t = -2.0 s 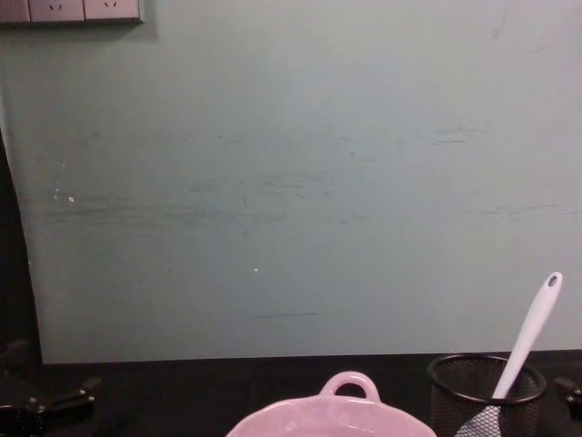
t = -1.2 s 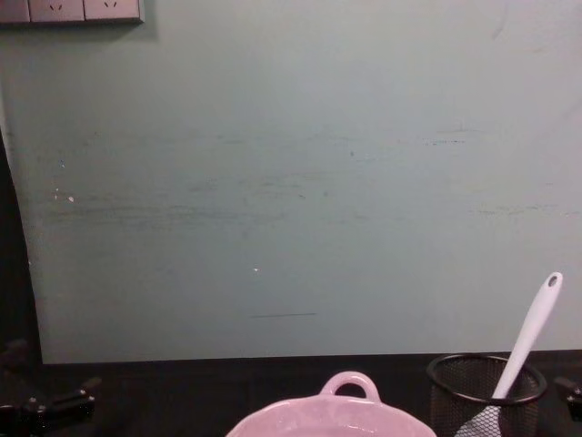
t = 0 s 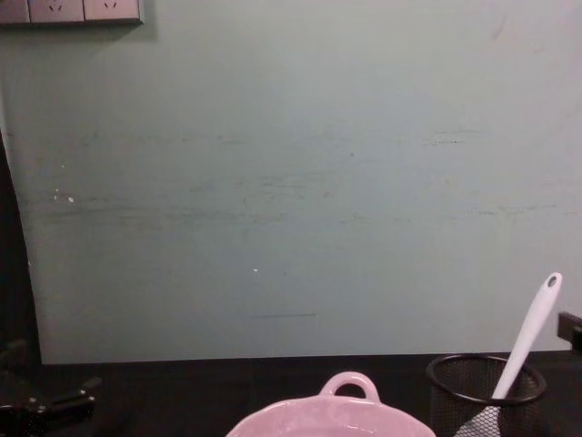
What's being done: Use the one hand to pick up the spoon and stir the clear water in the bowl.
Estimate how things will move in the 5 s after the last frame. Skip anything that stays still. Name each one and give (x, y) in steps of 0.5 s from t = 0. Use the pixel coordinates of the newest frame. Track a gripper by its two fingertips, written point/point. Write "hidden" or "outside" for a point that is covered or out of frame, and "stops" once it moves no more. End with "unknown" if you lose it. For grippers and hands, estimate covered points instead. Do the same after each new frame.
white silicone spatula: (506, 381) (506, 381) (506, 381) (506, 381) (506, 381) (503, 369) (508, 329) (505, 303) (500, 279) (495, 256) (418, 287)
robot's right gripper: (561, 320)/outside (531, 286)/outside (507, 280)/(551, 318) (503, 281)/(543, 317) (514, 288)/(536, 308) (524, 274)/(530, 280) (507, 224)/(515, 226) (480, 186)/(488, 185) (482, 187)/(489, 186) (467, 147)/(475, 146) (368, 126)/(376, 125)

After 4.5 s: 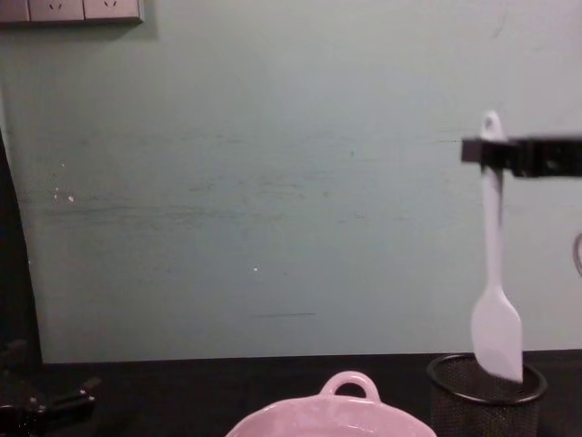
white silicone spatula: (495, 256) (418, 287) (341, 319) (317, 370) (282, 370) (333, 364) (348, 367) (310, 381) (304, 361) (332, 355) (338, 371)
robot's right gripper: (467, 147)/(475, 146) (368, 126)/(376, 125) (317, 211)/(324, 209) (294, 256)/(302, 254) (260, 264)/(268, 262) (312, 252)/(319, 251) (342, 262)/(349, 260) (287, 270)/(295, 268) (265, 253)/(272, 252) (319, 250)/(326, 248) (325, 264)/(332, 262)

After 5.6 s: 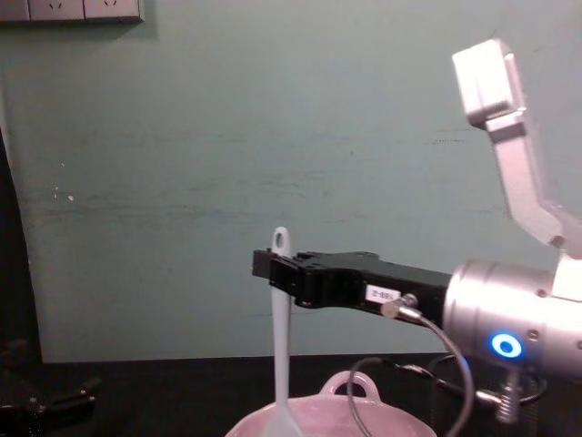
white silicone spatula: (282, 371) (293, 350) (353, 348) (333, 371) (268, 392) (291, 367) (346, 367) (324, 385) (274, 375) (310, 370) (346, 364)
robot's right gripper: (261, 260)/(269, 258) (273, 244)/(281, 242) (333, 246)/(340, 245) (310, 264)/(317, 262) (239, 281)/(247, 279) (266, 264)/(273, 262) (321, 264)/(329, 262) (296, 275)/(304, 272) (249, 268)/(257, 266) (269, 255)/(277, 254) (328, 259)/(335, 257)

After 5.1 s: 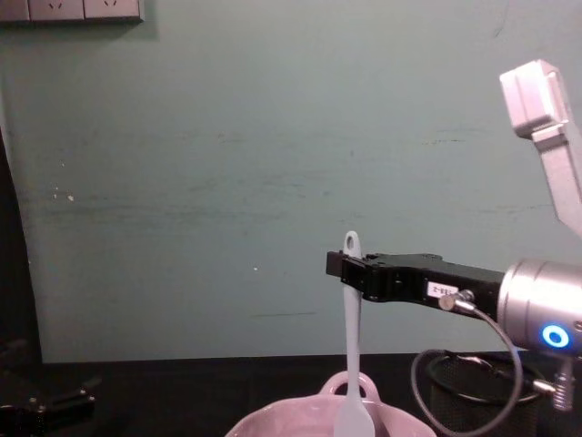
white silicone spatula: (353, 363) (312, 366) (271, 368) (273, 369) (285, 369) (297, 370) (296, 367) (336, 310) (404, 218) (462, 250) (492, 314)
robot's right gripper: (333, 261)/(341, 260) (298, 274)/(306, 273) (241, 266)/(250, 264) (272, 261)/(280, 259) (316, 257)/(324, 255) (288, 258)/(296, 256) (275, 264)/(283, 262) (282, 166)/(291, 165) (391, 91)/(399, 91) (465, 136)/(473, 137) (492, 209)/(499, 211)

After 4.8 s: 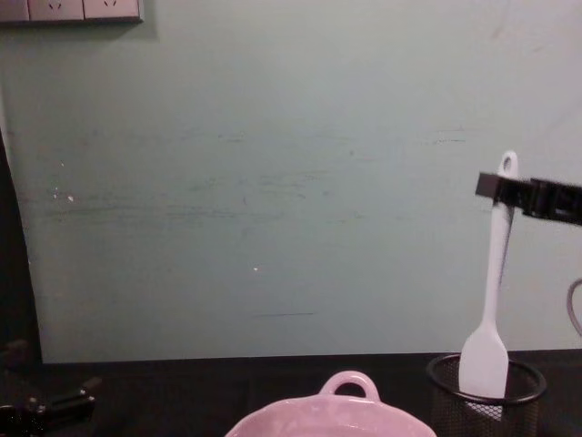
white silicone spatula: (492, 296) (491, 342) (501, 356) (502, 366) (501, 371) (503, 377) stops
robot's right gripper: (485, 183)/(492, 184) (504, 233)/(510, 236) (524, 251)/(530, 256) (524, 267)/(529, 271) (519, 275)/(525, 280) (513, 274)/(533, 290) (534, 285)/(571, 318) outside (565, 381)/outside (538, 371)/outside (531, 372)/outside

